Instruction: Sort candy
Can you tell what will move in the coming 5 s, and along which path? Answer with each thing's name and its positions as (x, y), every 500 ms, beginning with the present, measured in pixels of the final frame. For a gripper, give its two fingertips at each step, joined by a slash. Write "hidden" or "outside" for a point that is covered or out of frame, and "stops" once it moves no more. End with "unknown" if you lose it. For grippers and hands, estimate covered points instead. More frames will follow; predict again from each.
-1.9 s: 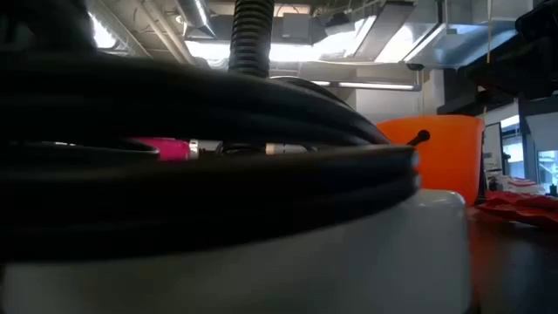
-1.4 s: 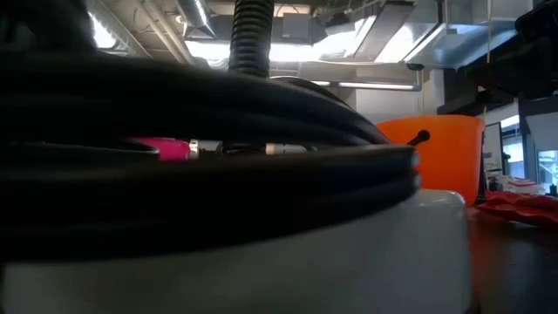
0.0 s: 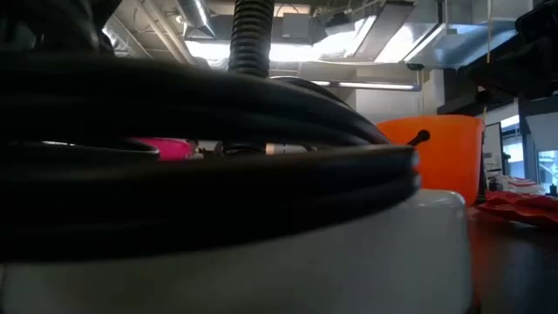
left gripper: (123, 0)/(119, 0) (145, 33)/(143, 28) (157, 23)/(157, 18) (179, 46)/(183, 40) (145, 94)/(160, 89) (147, 130)/(174, 127) (145, 148)/(175, 141) (149, 157)/(177, 155) (154, 159)/(173, 158) (157, 159)/(167, 158) (157, 158)/(164, 158)

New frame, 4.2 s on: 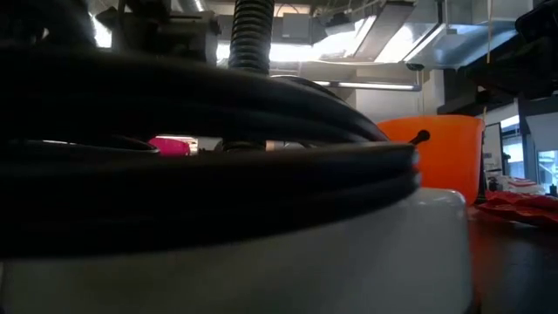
red candy packet: hidden hidden (167, 147) (202, 64) (228, 2) hidden hidden hidden hidden hidden hidden
left gripper: (157, 160)/(169, 159) (157, 159)/(166, 158) (158, 147)/(164, 147) (193, 61)/(200, 61) (219, 0)/(226, 0) outside outside outside outside outside outside
right gripper: (459, 70)/(463, 74) (459, 70)/(463, 74) (459, 70)/(463, 74) (459, 70)/(463, 74) (459, 70)/(463, 74) (459, 70)/(463, 74) (459, 70)/(463, 74) (459, 70)/(463, 74) (459, 69)/(463, 74) (453, 55)/(456, 60) (448, 43)/(449, 49)

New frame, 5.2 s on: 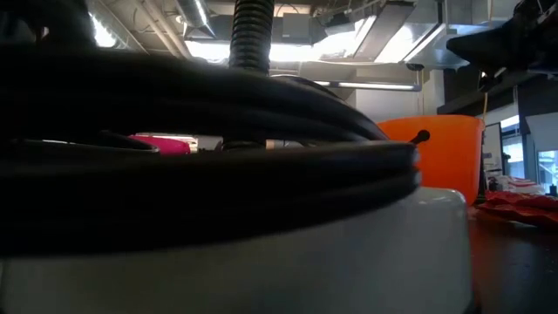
right gripper: (447, 42)/(448, 48) (439, 24)/(439, 30) (416, 21)/(415, 31) (394, 19)/(391, 31) (372, 17)/(368, 32) (371, 9)/(367, 24) (369, 2)/(366, 17) (345, 0)/(343, 8) (332, 0)/(333, 0) (331, 0)/(333, 0) (339, 0)/(340, 3)

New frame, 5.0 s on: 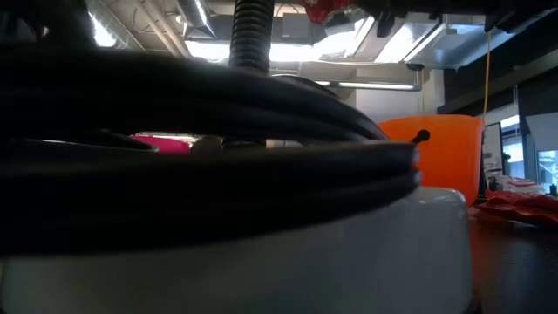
red candy packet: (327, 6) (374, 40) hidden hidden hidden hidden hidden hidden hidden hidden hidden
left gripper: outside outside outside outside (192, 26)/(202, 23) (170, 61)/(186, 58) (139, 114)/(162, 111) (139, 132)/(163, 130) (144, 145)/(163, 143) (151, 154)/(161, 154) (157, 155)/(164, 155)
right gripper: (339, 0)/(340, 3) (381, 30)/(382, 34) (400, 47)/(404, 52) (403, 54)/(412, 61) (407, 62)/(420, 70) (410, 55)/(419, 64) (412, 40)/(412, 49) (412, 38)/(412, 48) (412, 37)/(412, 47) stops

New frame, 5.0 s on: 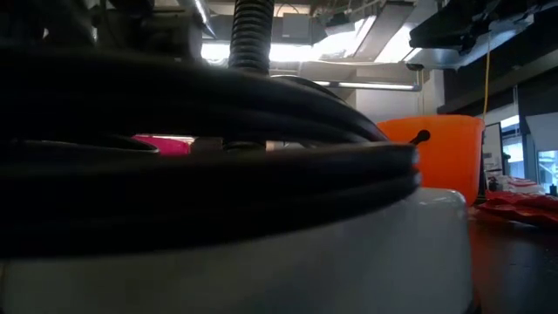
left gripper: (157, 155)/(164, 155) (169, 131)/(176, 130) (213, 55)/(219, 52) (220, 47)/(227, 44) outside outside outside outside outside outside outside
right gripper: (411, 33)/(411, 44) (411, 33)/(411, 44) (411, 33)/(411, 44) (409, 33)/(409, 45) (401, 29)/(401, 42) (387, 17)/(388, 32) (373, 5)/(375, 23) (344, 0)/(344, 3) (336, 0)/(336, 0) outside outside

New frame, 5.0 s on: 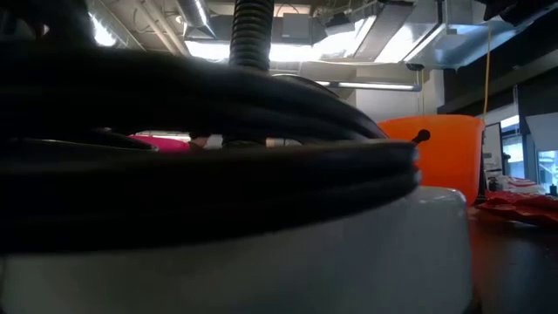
left gripper: outside outside outside outside outside outside (232, 31)/(242, 23) (194, 61)/(209, 55) (145, 95)/(165, 91) (124, 114)/(146, 111) (112, 128)/(135, 126)
right gripper: outside outside outside outside outside outside (436, 96)/(440, 99) (422, 81)/(433, 90) (408, 66)/(425, 80) (407, 65)/(419, 71) (407, 65)/(417, 69)

